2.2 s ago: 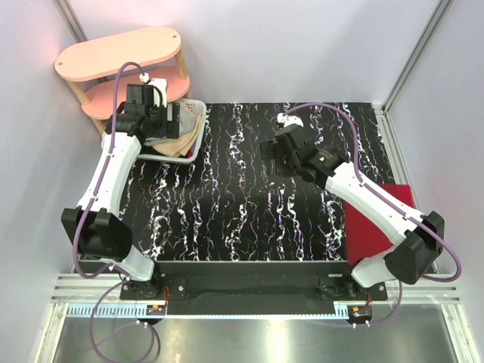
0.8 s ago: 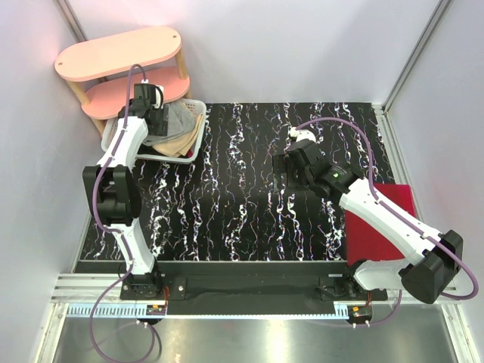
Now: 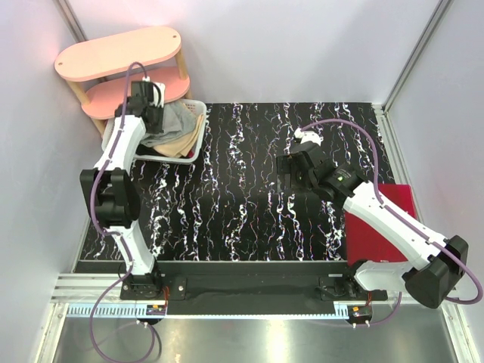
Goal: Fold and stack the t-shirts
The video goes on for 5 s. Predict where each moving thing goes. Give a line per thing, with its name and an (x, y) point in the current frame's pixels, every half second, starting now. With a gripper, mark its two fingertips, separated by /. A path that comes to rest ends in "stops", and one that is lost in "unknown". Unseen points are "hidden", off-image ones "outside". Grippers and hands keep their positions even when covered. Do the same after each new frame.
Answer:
grey t-shirt: (167, 124) (214, 130) (233, 194) (257, 198) (267, 231) (250, 241) (249, 241) (249, 241) (248, 240) (252, 230) (262, 207)
robot's left gripper: (156, 130)/(156, 130) (195, 102)/(195, 102) (226, 147)/(226, 147) (268, 148)/(268, 148) (223, 215)/(223, 215) (207, 217)/(210, 221) (208, 208)/(212, 213) (204, 209)/(215, 222) (207, 224)/(212, 231) (221, 194)/(221, 194) (203, 199)/(204, 201)
robot's right gripper: (278, 182)/(305, 181) (282, 180)/(307, 179) (298, 174)/(319, 176) (298, 174)/(316, 176) (300, 173)/(319, 175) (284, 198)/(305, 198) (281, 233)/(300, 234) (275, 232)/(282, 232) (279, 230)/(279, 230) (283, 193)/(283, 193) (312, 180)/(312, 180)

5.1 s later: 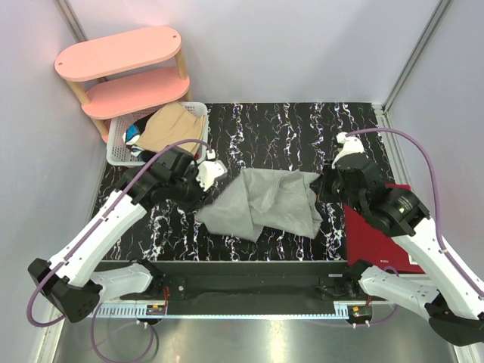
grey t-shirt: (263, 203) (280, 218) (287, 216) (295, 213) (298, 209) (295, 204) (279, 212) (294, 208) (301, 209) stops
robot's left gripper: (199, 200)/(203, 206) (206, 190)/(211, 199) (245, 223)/(247, 234) (254, 231)/(257, 250) (259, 236)/(260, 243) (237, 202)/(237, 202) (199, 220)/(199, 221) (198, 169)/(205, 181) (227, 227)/(228, 238) (226, 238)/(227, 253) (227, 247)/(227, 254)
robot's right gripper: (313, 184)/(313, 184) (314, 190)/(314, 190) (328, 166)/(328, 166) (332, 154)/(332, 154) (324, 158)/(324, 158) (323, 160)/(323, 160) (328, 162)/(328, 162) (340, 154)/(340, 154) (337, 157)/(337, 157) (335, 158)/(335, 158) (333, 159)/(333, 159)

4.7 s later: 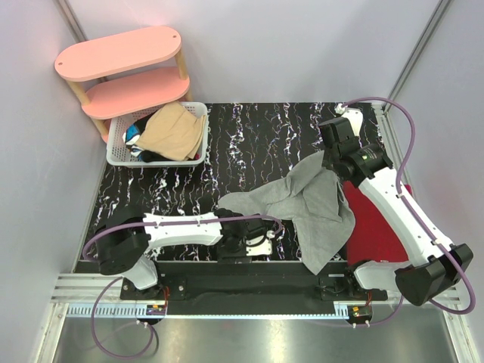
grey t-shirt: (302, 207) (303, 207) (303, 204) (287, 207) (294, 225) (279, 228) (278, 222) stops
robot's left gripper: (224, 242)/(224, 259) (227, 244)/(227, 244) (220, 204)/(220, 204) (185, 188)/(185, 188) (178, 209)/(178, 209) (195, 191)/(195, 193) (187, 160)/(200, 177) (195, 200)/(202, 215) (195, 207)/(202, 221) (195, 205)/(201, 219) (191, 202)/(198, 216)
robot's right gripper: (334, 159)/(334, 159) (333, 161)/(333, 161) (334, 160)/(334, 160) (355, 158)/(355, 158) (367, 178)/(367, 178) (340, 160)/(340, 160) (329, 158)/(346, 166) (327, 192)/(341, 199) (323, 210)/(340, 220) (306, 227)/(321, 235) (313, 227)/(324, 233)

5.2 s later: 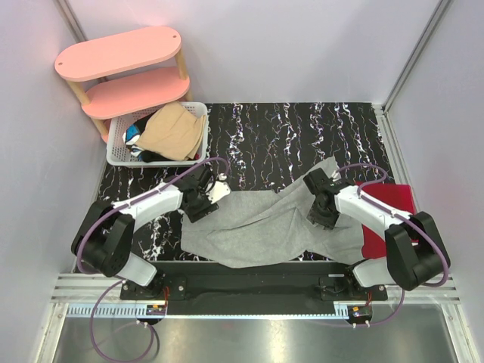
robot's left gripper: (189, 203)/(197, 217) (189, 204)/(196, 217) (187, 203)/(195, 218) (186, 216)/(192, 230) (187, 226)/(189, 233) (188, 223)/(190, 229) (188, 221)/(190, 229) (189, 219)/(192, 225) (191, 222)/(191, 222) (189, 218)/(189, 218) (179, 210)/(179, 210)
robot's right gripper: (315, 222)/(325, 227) (320, 220)/(320, 220) (319, 218)/(320, 219) (315, 215)/(324, 218) (317, 216)/(323, 218) (319, 216)/(321, 218) (319, 217)/(322, 218) (319, 218)/(321, 218) (315, 216)/(327, 221) (317, 217)/(325, 220) (330, 200)/(344, 208)

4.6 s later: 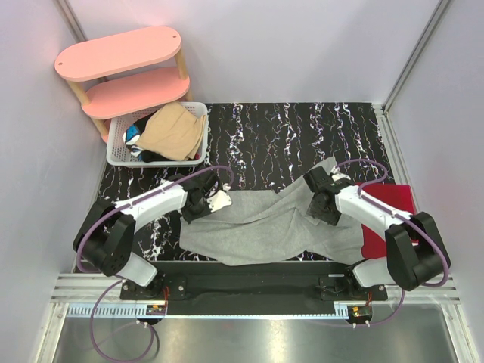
grey t-shirt: (278, 221) (267, 218) (258, 217) stops
robot's left gripper: (189, 218)/(189, 218) (172, 208)/(172, 208) (163, 204)/(163, 204) stops
robot's right gripper: (316, 216)/(329, 221) (329, 201)/(343, 209) (325, 210)/(337, 216) (318, 215)/(328, 220) (320, 215)/(322, 216) (315, 213)/(326, 219) (317, 222)/(327, 228) (319, 222)/(330, 228) (322, 221)/(325, 222) stops

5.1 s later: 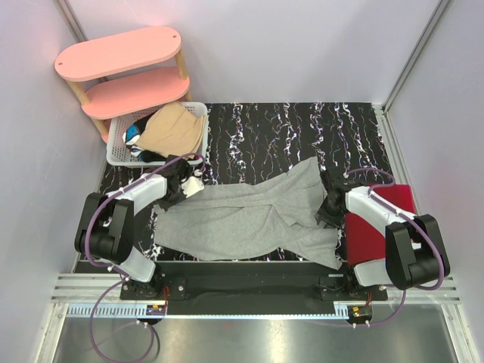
grey t-shirt: (254, 216) (254, 216) (254, 216) (251, 213) (256, 204) (265, 198) (257, 184) (254, 160) (275, 191) (272, 218) (273, 199)
robot's left gripper: (162, 205)/(162, 205) (162, 205)/(162, 205) (162, 207)/(162, 207) (158, 185)/(158, 185) (135, 151)/(135, 151) (82, 134)/(82, 134) (138, 135)/(138, 135) (110, 89)/(110, 89) (76, 143)/(76, 143) (150, 143)/(150, 143) (183, 149)/(183, 149)
robot's right gripper: (319, 223)/(325, 226) (323, 223)/(325, 224) (325, 222)/(325, 222) (333, 184)/(333, 184) (388, 161)/(388, 161) (469, 171)/(469, 171) (412, 103)/(412, 103) (433, 93)/(433, 93) outside (438, 120)/(438, 120) (388, 118)/(388, 118)

